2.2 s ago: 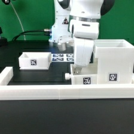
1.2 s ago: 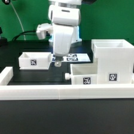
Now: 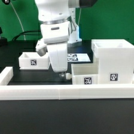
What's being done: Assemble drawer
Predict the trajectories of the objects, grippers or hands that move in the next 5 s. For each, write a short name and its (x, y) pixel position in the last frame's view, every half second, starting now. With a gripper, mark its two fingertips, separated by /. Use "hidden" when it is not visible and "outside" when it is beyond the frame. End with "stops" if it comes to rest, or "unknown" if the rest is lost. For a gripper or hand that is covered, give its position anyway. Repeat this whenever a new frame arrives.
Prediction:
white drawer with knob: (86, 76) (96, 76) (104, 76) (106, 76) stops
gripper: (62, 76)/(62, 67) (75, 77)/(75, 67) (84, 77)/(85, 67) (79, 76)/(80, 66) (56, 63)/(60, 54) (47, 55)/(52, 47) (41, 54)/(53, 47) (39, 49)/(56, 45) (39, 49)/(57, 46) (40, 54)/(57, 53) (39, 61)/(56, 60)

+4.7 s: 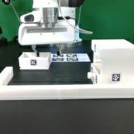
white drawer with knob: (35, 61) (35, 61) (35, 61) (35, 61) (35, 61) (35, 60) (37, 59) (38, 58) (41, 58) (45, 59) (50, 60)
gripper: (39, 57)/(56, 56) (39, 62)/(56, 61) (39, 62)/(56, 61) (40, 62)/(58, 62) (43, 62)/(53, 62) (47, 62)/(49, 62) (48, 62)/(49, 62) (48, 57)/(49, 57) (48, 59)/(49, 59) (50, 58)/(51, 58) (51, 57)/(51, 57)

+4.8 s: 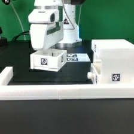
white drawer with knob: (48, 60) (53, 59) (58, 59) (67, 59) (70, 60) (74, 60) (76, 60) (78, 61) (79, 61) (81, 61) (84, 61)
gripper: (50, 58)/(50, 58) (56, 55)/(56, 55) (55, 56)/(56, 55) (66, 56)/(66, 56) (66, 58)/(66, 57) (68, 59)/(68, 58) (73, 59)/(73, 58) (73, 59)/(73, 59) (74, 59)/(75, 59) (76, 58)/(76, 58) (76, 58)/(76, 58)

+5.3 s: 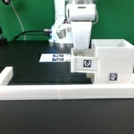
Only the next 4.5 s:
white drawer with knob: (86, 61) (85, 61) (89, 61) (88, 62) (88, 62) (88, 62) (90, 62) (93, 61) (100, 61) (106, 61)
gripper: (79, 58)/(79, 58) (78, 59)/(78, 58) (81, 59)/(81, 58) (83, 57)/(81, 52) (75, 42)/(74, 38) (58, 48)/(56, 43) (57, 59)/(56, 52) (71, 60)/(71, 53) (84, 63)/(84, 54) (75, 63)/(77, 54)

